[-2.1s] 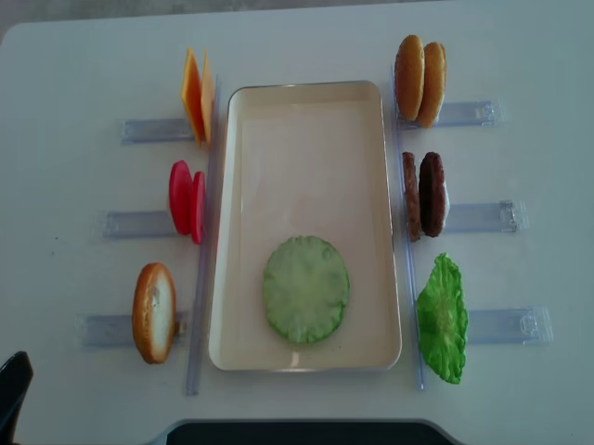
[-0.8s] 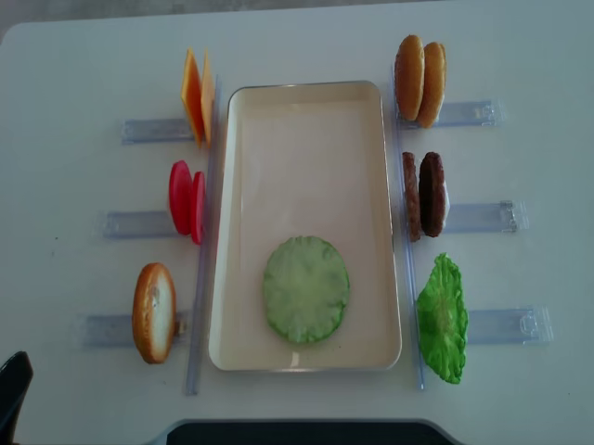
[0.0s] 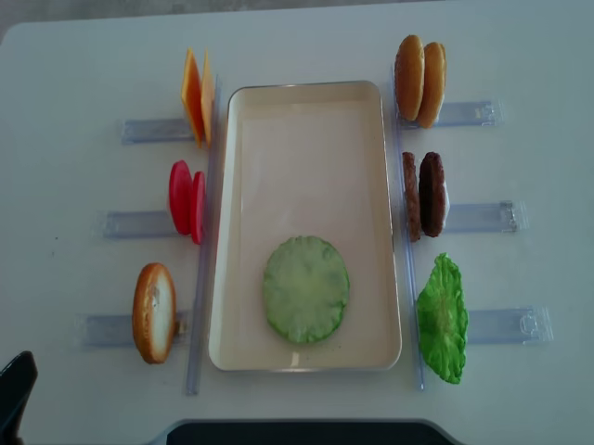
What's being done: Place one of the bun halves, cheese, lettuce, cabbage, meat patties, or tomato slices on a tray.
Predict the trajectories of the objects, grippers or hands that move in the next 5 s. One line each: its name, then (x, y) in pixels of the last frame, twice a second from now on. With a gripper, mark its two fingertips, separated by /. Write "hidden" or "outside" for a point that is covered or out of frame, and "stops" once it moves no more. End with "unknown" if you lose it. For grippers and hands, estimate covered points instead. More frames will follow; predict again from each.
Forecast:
robot's left gripper: outside/(17, 348) outside outside outside outside/(8, 163) outside/(11, 165) outside/(32, 160) (89, 179)/(137, 178) (144, 182)/(190, 181) (155, 183)/(200, 180) (169, 192)/(212, 189)

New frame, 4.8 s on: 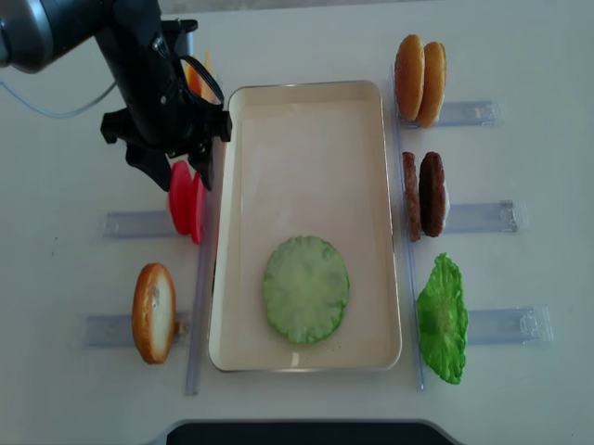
red tomato slice: (198, 208) (198, 208) (198, 208) (198, 208) (198, 208) (202, 210) (202, 213) (200, 209) (211, 174) (217, 162) (214, 172)
robot's left gripper: (165, 187)/(209, 184) (171, 187)/(214, 184) (174, 182)/(217, 179) (176, 182)/(219, 179) (185, 201)/(227, 197) (199, 206)/(227, 203) (204, 209)/(217, 208) (202, 209)/(209, 209) (207, 167)/(212, 166) (208, 158)/(214, 158) (233, 161)/(239, 161)

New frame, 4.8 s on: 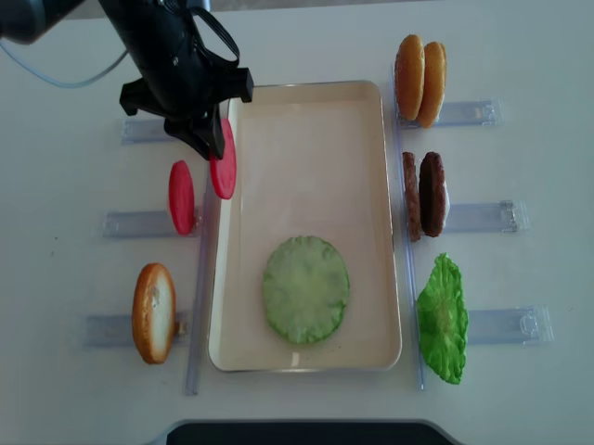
red tomato slice: (223, 159) (197, 199) (180, 231) (221, 235) (286, 221) (305, 235) (323, 244) (329, 265) (315, 268) (312, 266) (312, 264)
robot's left gripper: (220, 153)/(226, 152) (196, 203)/(202, 202) (165, 237)/(172, 236) (212, 231)/(219, 229) (297, 211)/(303, 209) (314, 227)/(320, 225) (343, 233)/(348, 232) (354, 252)/(359, 251) (329, 251)/(333, 250) (320, 271)/(325, 269) (322, 254)/(327, 253)

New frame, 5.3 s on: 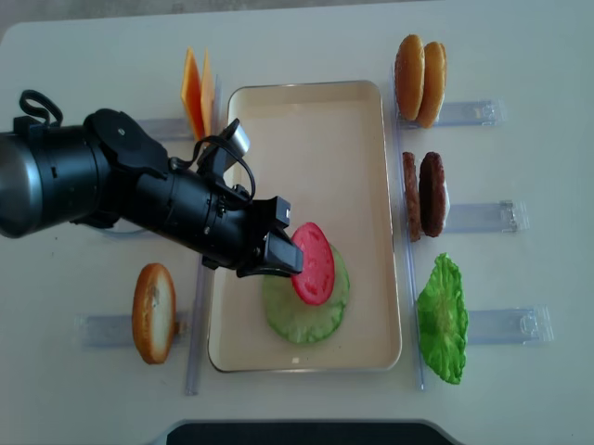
red tomato slice: (312, 263) (313, 264) (312, 262) (311, 260) (311, 260) (315, 265) (320, 271) (319, 276) (309, 287) (304, 292) (303, 293)
pale green round cabbage leaf: (305, 289) (305, 289) (305, 289) (305, 289) (305, 289) (310, 291) (316, 292) (317, 295) (312, 302) stops
robot's left gripper: (327, 258)/(332, 256) (327, 258)/(332, 256) (327, 258)/(332, 256) (326, 255)/(330, 253) (326, 255)/(330, 253) (326, 254)/(330, 253) (331, 263)/(336, 261) (335, 269)/(339, 267) (310, 289)/(315, 288) (304, 291)/(316, 288) (294, 312)/(328, 303)

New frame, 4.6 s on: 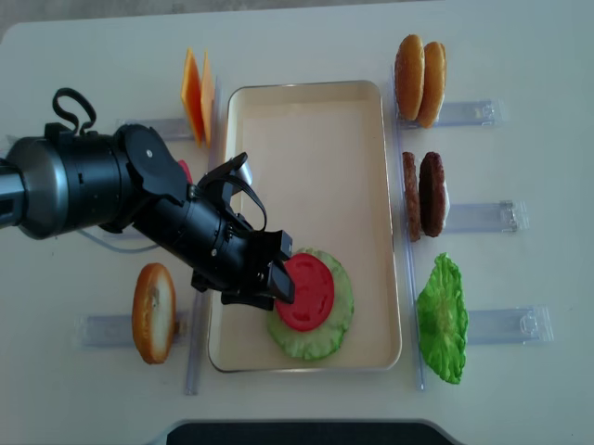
robot's left gripper: (299, 293)/(321, 286) (287, 318)/(322, 310) (242, 233)/(281, 228) (149, 195)/(193, 198) (54, 204)/(100, 202) outside/(4, 209) outside outside outside outside outside

